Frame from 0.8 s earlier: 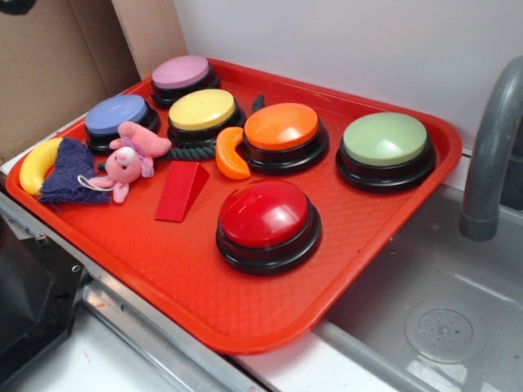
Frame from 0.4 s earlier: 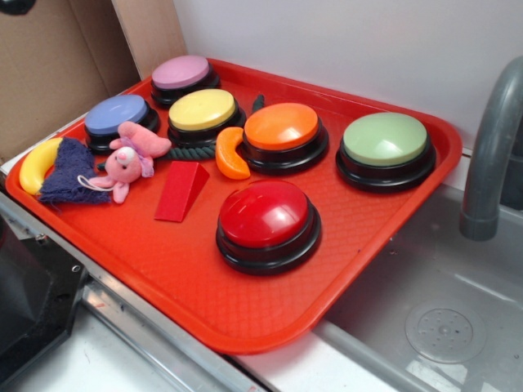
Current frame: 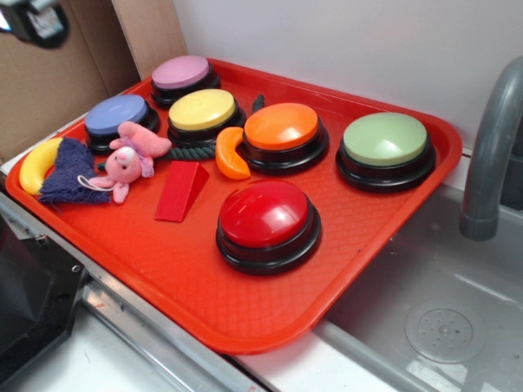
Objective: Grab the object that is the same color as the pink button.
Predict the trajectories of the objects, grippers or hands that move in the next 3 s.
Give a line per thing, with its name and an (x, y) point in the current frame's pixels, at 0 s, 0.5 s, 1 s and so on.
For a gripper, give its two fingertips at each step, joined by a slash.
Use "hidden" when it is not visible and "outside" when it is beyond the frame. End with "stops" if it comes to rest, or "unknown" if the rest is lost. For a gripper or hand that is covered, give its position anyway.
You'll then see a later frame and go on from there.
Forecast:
pink plush bunny: (130, 160) (130, 160) (128, 161) (125, 158) (115, 137) (104, 117) (97, 105)
robot's right gripper: (20, 30)/(59, 40) (69, 83)/(113, 93) (93, 126)/(136, 135) (116, 149)/(157, 158) (131, 161)/(162, 168) (121, 125)/(147, 132) (85, 79)/(113, 86)

